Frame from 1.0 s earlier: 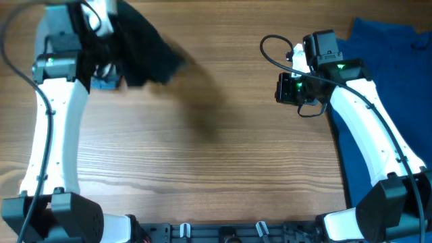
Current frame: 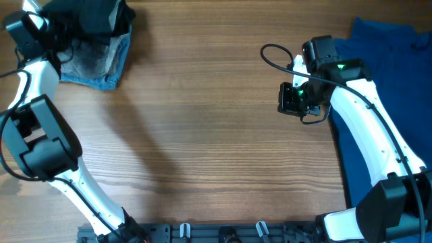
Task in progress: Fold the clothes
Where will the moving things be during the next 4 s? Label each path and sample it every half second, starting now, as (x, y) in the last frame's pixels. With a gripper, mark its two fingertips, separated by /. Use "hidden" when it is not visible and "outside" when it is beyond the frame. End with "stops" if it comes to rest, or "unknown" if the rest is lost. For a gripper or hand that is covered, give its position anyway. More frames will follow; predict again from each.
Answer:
folded black garment: (89, 16) (85, 26) (83, 32) stops
robot's left gripper: (76, 17)/(77, 15) (39, 39)/(39, 38) (110, 44)/(111, 42) (67, 35)/(88, 38) (84, 118)/(130, 128) (84, 118)/(130, 128) (85, 118)/(130, 128) (85, 118)/(130, 129) (79, 104)/(131, 119)
robot's right gripper: (279, 109)/(280, 109) (278, 109)/(282, 109) (279, 110)/(281, 111) (313, 103)/(322, 103) (327, 152)/(365, 152) (349, 119)/(391, 121) (293, 133)/(325, 126) stops

